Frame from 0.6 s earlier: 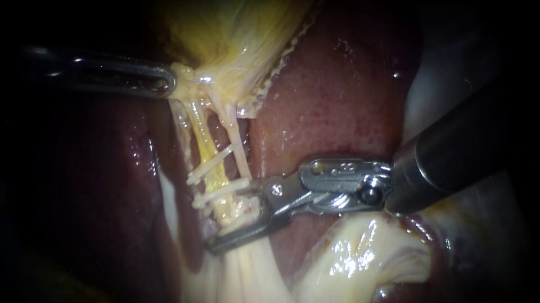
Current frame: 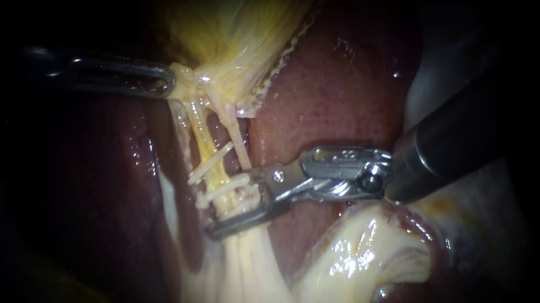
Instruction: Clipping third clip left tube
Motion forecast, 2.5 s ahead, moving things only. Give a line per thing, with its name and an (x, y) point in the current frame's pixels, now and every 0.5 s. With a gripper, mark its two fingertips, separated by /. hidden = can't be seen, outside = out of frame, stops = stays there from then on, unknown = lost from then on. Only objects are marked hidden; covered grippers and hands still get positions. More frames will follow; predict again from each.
white surgical clip: (235, 205) (225, 167) (215, 144) (208, 134) (199, 129) (197, 125)
right gripper: (208, 234)/(205, 200) (197, 197)/(194, 162) (183, 173)/(183, 137) (174, 158)/(177, 124) (162, 147)/(169, 116) (159, 141)/(166, 113)

